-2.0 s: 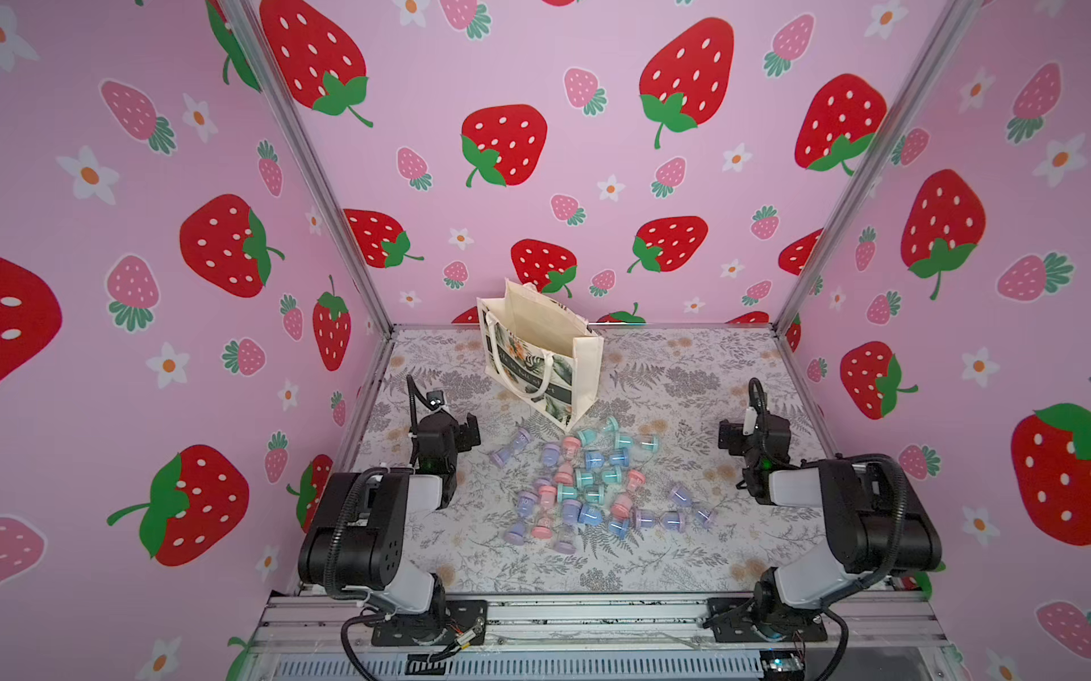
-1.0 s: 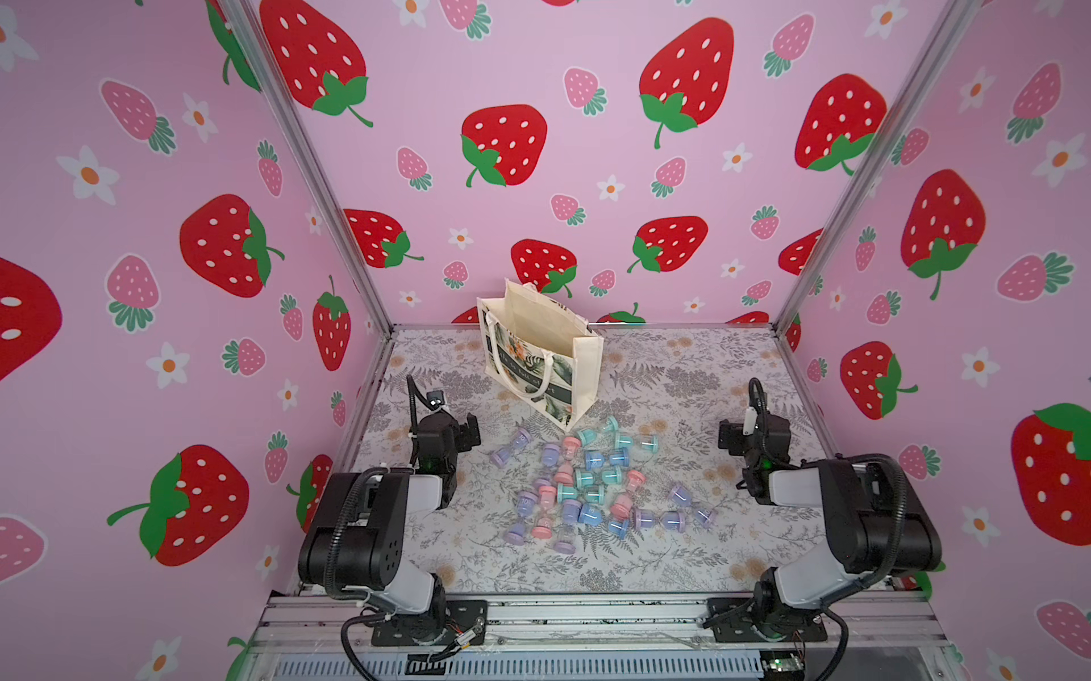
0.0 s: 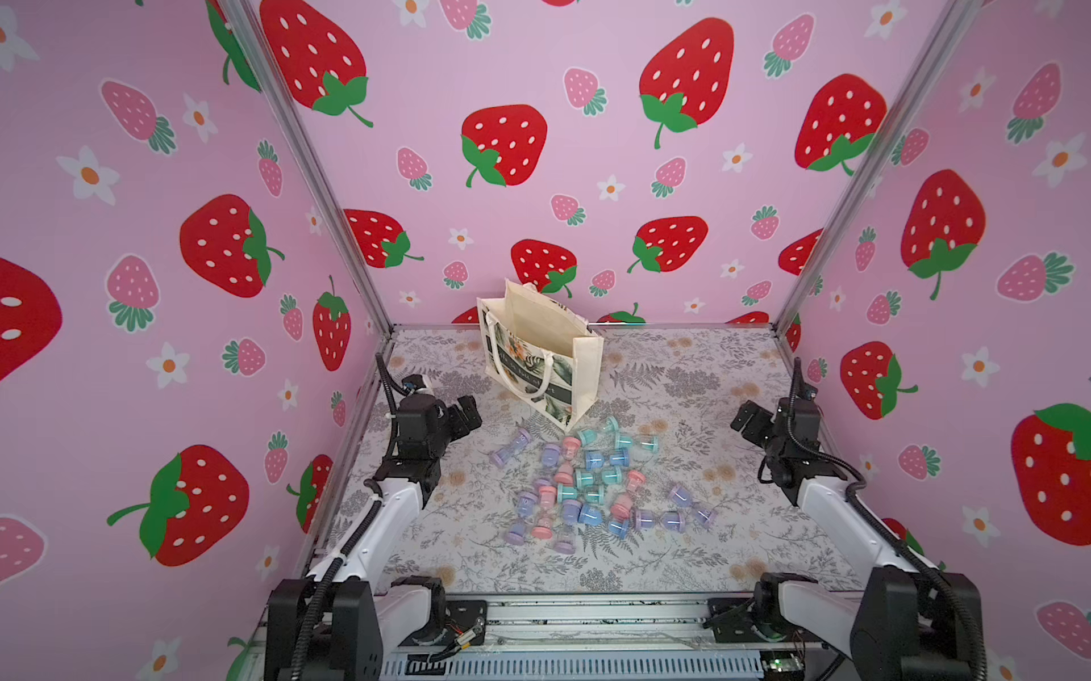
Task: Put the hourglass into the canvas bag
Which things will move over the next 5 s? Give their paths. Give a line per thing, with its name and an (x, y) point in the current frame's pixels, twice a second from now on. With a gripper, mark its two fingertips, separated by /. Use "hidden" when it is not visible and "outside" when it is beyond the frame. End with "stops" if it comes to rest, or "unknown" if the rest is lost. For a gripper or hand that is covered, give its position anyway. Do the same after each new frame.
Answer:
purple hourglass: (520, 519) (520, 519) (520, 519) (520, 519) (520, 519) (523, 517) (525, 511) (523, 500) hidden (549, 352) (539, 327)
robot's left gripper: (436, 416)/(473, 400) (466, 442)/(507, 432) (493, 492)/(533, 493) (503, 505)/(536, 509) (513, 503)/(537, 508) (520, 501)/(538, 505) (521, 496)/(539, 500) (518, 483)/(535, 485) (537, 405)/(556, 407) (535, 332)/(552, 327) (530, 311)/(544, 303)
robot's right gripper: (741, 407)/(780, 429) (667, 422)/(707, 429) (614, 469)/(650, 459) (594, 484)/(628, 468) (593, 483)/(627, 466) (594, 480)/(629, 464) (595, 477)/(630, 462) (601, 463)/(637, 450) (614, 421)/(651, 414) (614, 381)/(652, 376) (612, 371)/(649, 368)

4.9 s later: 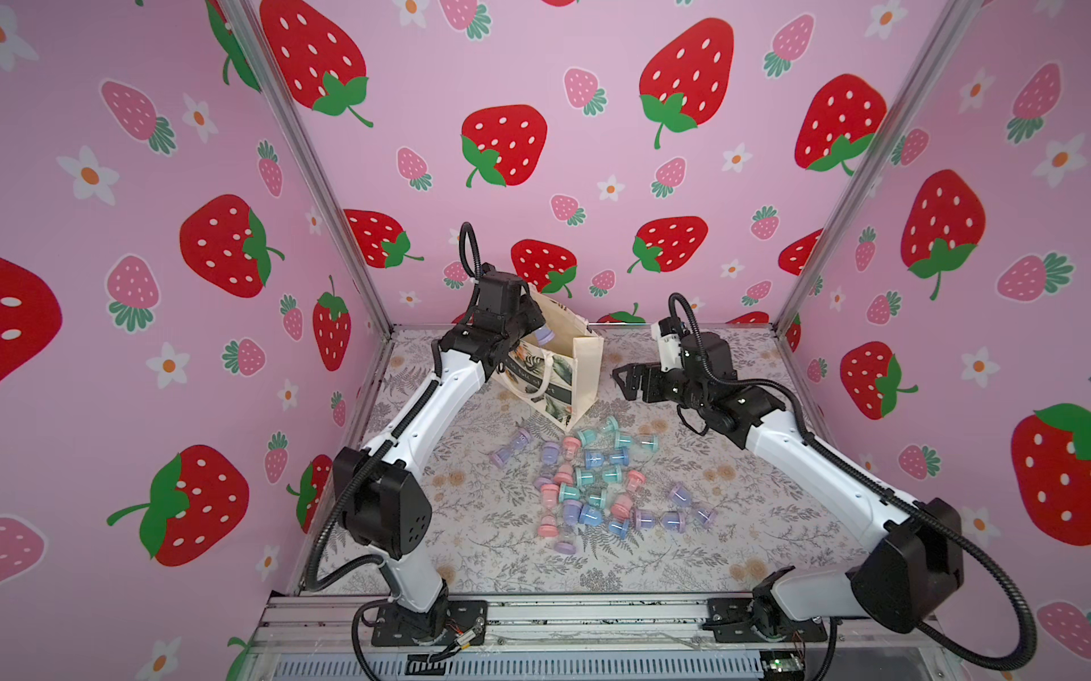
robot's left gripper: (525, 313)/(539, 304) (537, 325)/(551, 319) (537, 336)/(551, 332) (532, 342)/(551, 336) (522, 316)/(553, 306) (500, 344)/(538, 335) (486, 427)/(526, 422) (490, 446)/(527, 446) (496, 456)/(529, 457) (509, 464)/(536, 465) (512, 465)/(532, 467)
robot's right gripper: (614, 372)/(650, 370) (613, 372)/(649, 369) (615, 369)/(652, 367) (617, 371)/(653, 369) (623, 369)/(659, 366) (621, 403)/(657, 398) (594, 451)/(625, 435) stops

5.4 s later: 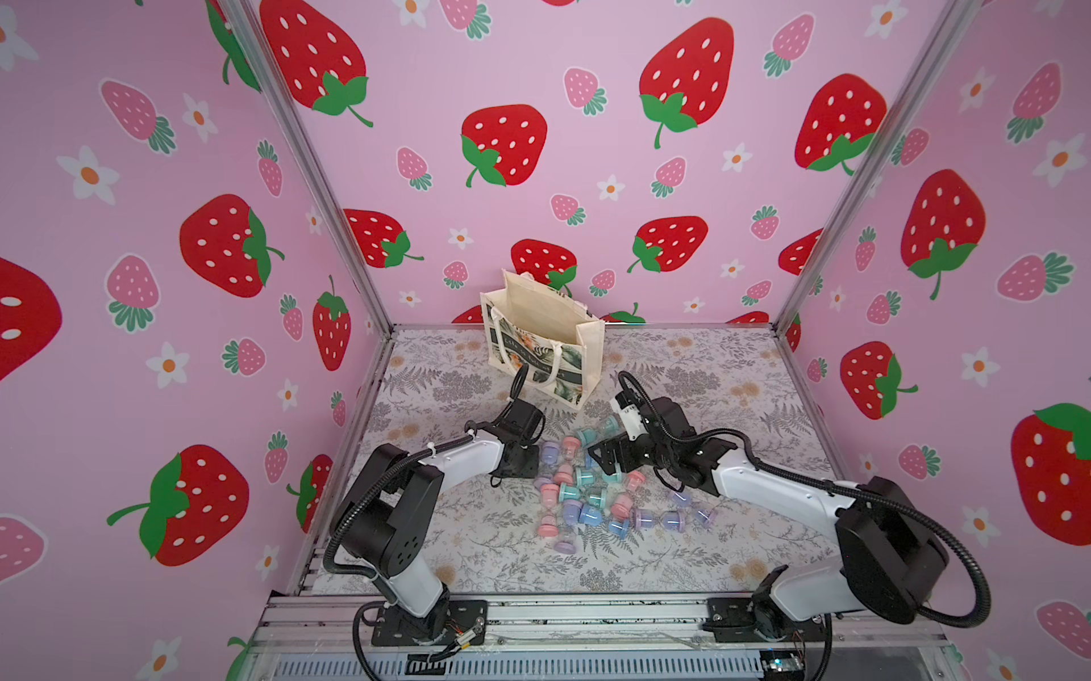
purple hourglass: hidden hidden (525, 427) (536, 372) (545, 327) hidden hidden hidden hidden hidden hidden
robot's left gripper: (513, 467)/(531, 468) (518, 465)/(536, 464) (518, 443)/(537, 441) (534, 386)/(552, 382) (548, 335)/(565, 327) (538, 317)/(554, 307) (539, 326)/(554, 317) (541, 334)/(555, 325) (539, 333)/(558, 320) (536, 306)/(560, 291) (537, 335)/(567, 326)
robot's right gripper: (589, 452)/(622, 438) (592, 445)/(625, 431) (598, 425)/(632, 413) (601, 399)/(636, 389) (608, 379)/(643, 372) (613, 376)/(648, 371) (611, 380)/(645, 375) (611, 379)/(645, 375) (610, 375)/(644, 371) (609, 381)/(643, 377) (614, 404)/(647, 399)

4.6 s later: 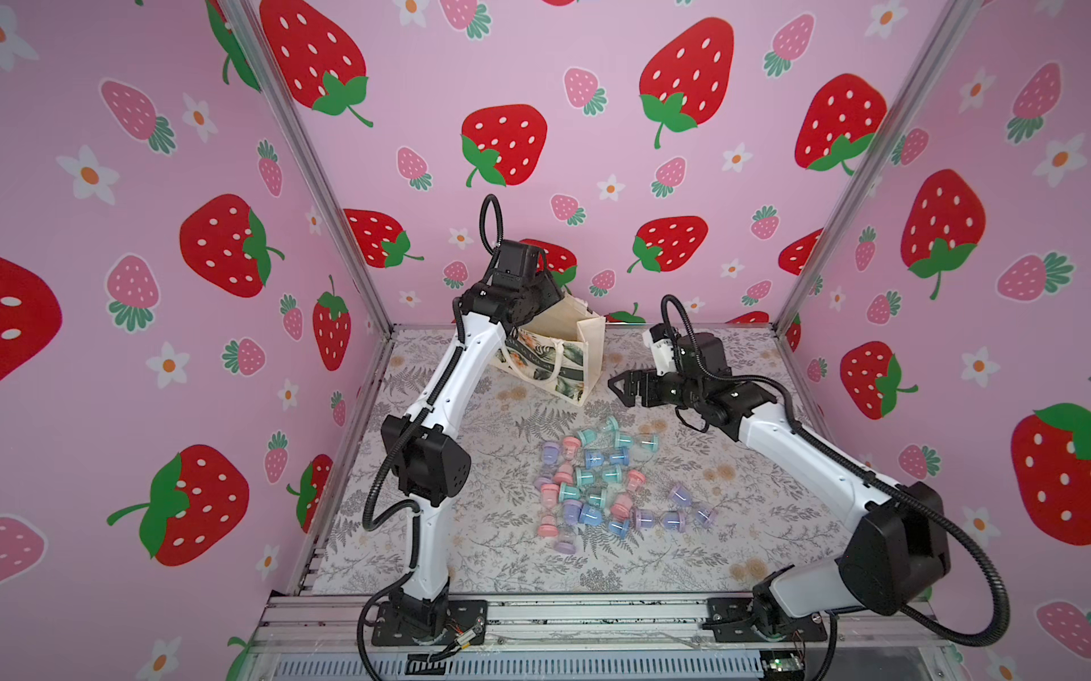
purple hourglass: (549, 465) (549, 465) (549, 465) hidden hidden hidden hidden hidden hidden (544, 403) (553, 354)
robot's left gripper: (534, 302)/(559, 287) (537, 349)/(568, 343) (539, 437)/(570, 442) (534, 466)/(563, 470) (529, 476)/(555, 478) (530, 478)/(552, 480) (529, 480)/(550, 481) (530, 481)/(548, 482) (534, 470)/(552, 469) (533, 435)/(553, 433) (542, 374)/(563, 373)
robot's right gripper: (610, 383)/(643, 379) (613, 413)/(646, 408) (600, 462)/(632, 451) (597, 465)/(629, 454) (597, 463)/(629, 453) (597, 464)/(629, 454) (597, 465)/(630, 455) (597, 464)/(631, 454) (597, 454)/(630, 444) (602, 426)/(636, 417) (611, 392)/(645, 385)

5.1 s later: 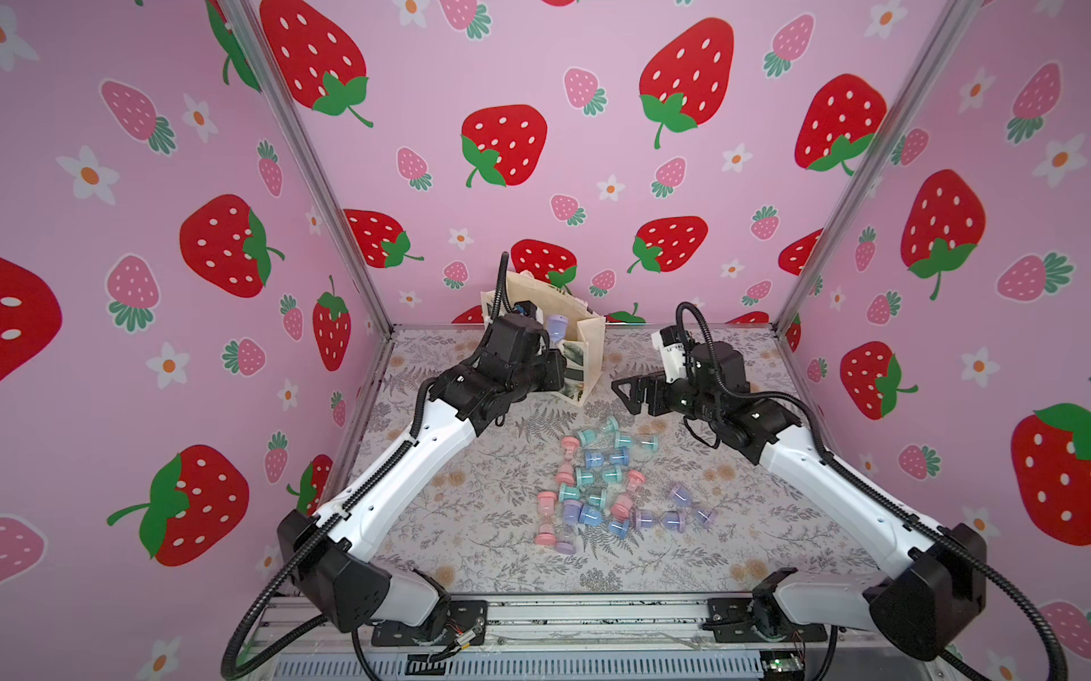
robot's left gripper: (544, 362)/(565, 360) (544, 317)/(563, 316) (537, 328)/(555, 327) (541, 355)/(557, 355) (541, 359)/(561, 357) (535, 342)/(564, 339) (530, 341)/(563, 339) (521, 413)/(555, 410) (531, 439)/(567, 437) stops
robot's right gripper: (613, 384)/(647, 378) (613, 374)/(648, 370) (613, 374)/(647, 371) (612, 376)/(646, 372) (612, 376)/(646, 373) (612, 374)/(646, 371) (616, 377)/(651, 372) (610, 416)/(649, 405) (616, 446)/(653, 432) (624, 443)/(659, 426) (620, 432)/(655, 414)

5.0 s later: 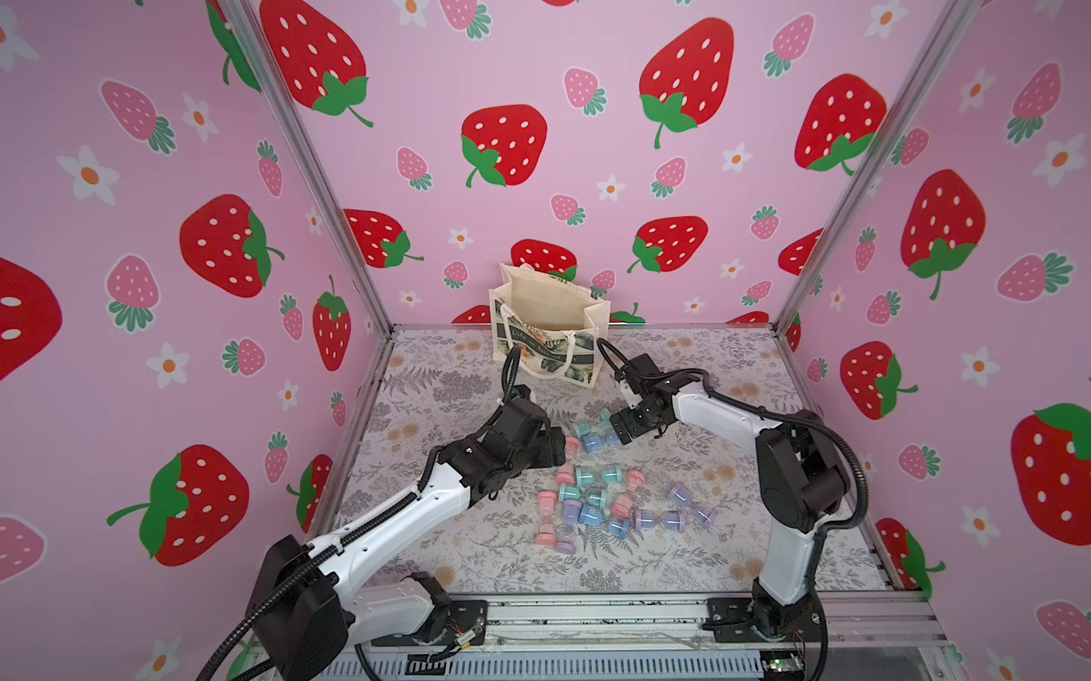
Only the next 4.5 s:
teal hourglass: hidden (643, 415) (641, 414) (641, 414) (641, 414) (646, 415) (657, 423) (653, 438) stops
robot's left gripper: (527, 442)/(564, 440) (524, 443)/(562, 441) (522, 444)/(560, 441) (521, 441)/(559, 438) (520, 441)/(558, 437) (517, 421)/(555, 414) (519, 375)/(546, 352) (534, 348)/(551, 321) (538, 339)/(547, 324) (535, 336)/(538, 333)
robot's right gripper: (620, 432)/(655, 414) (619, 417)/(652, 400) (618, 420)/(644, 401) (617, 422)/(637, 404) (616, 420)/(631, 406) (622, 421)/(637, 409) (633, 409)/(649, 399) (634, 406)/(652, 397) (634, 412)/(660, 405) (634, 423)/(655, 418)

